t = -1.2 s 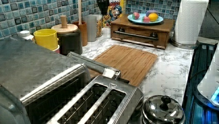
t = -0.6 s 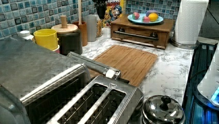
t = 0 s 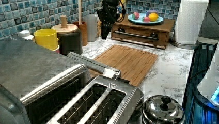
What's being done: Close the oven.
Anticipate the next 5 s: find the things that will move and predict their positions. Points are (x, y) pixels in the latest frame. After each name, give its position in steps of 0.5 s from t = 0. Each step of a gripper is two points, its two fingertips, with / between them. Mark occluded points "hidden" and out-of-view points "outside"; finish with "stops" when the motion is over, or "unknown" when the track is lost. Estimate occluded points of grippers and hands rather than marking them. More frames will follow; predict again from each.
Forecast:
toaster oven door with handle: (88, 72) (88, 72) (88, 72) (88, 72) (88, 72) (88, 72) (87, 72) (86, 69) (83, 67) (78, 64) (69, 63)
black robot gripper: (105, 39)/(103, 39) (105, 49)/(102, 48) (103, 57)/(101, 56) (101, 64)/(99, 62) (100, 69)/(98, 67) (99, 70)/(97, 69) (98, 68)/(96, 67) (95, 64)/(93, 63) (91, 58)/(88, 57) (82, 53)/(79, 52) (62, 45)/(60, 44)

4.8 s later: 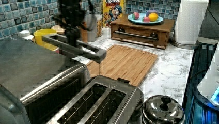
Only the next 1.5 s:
toaster oven door with handle: (74, 63) (64, 64) stops
black robot gripper: (74, 49)/(72, 48) (51, 41)/(48, 40) outside outside

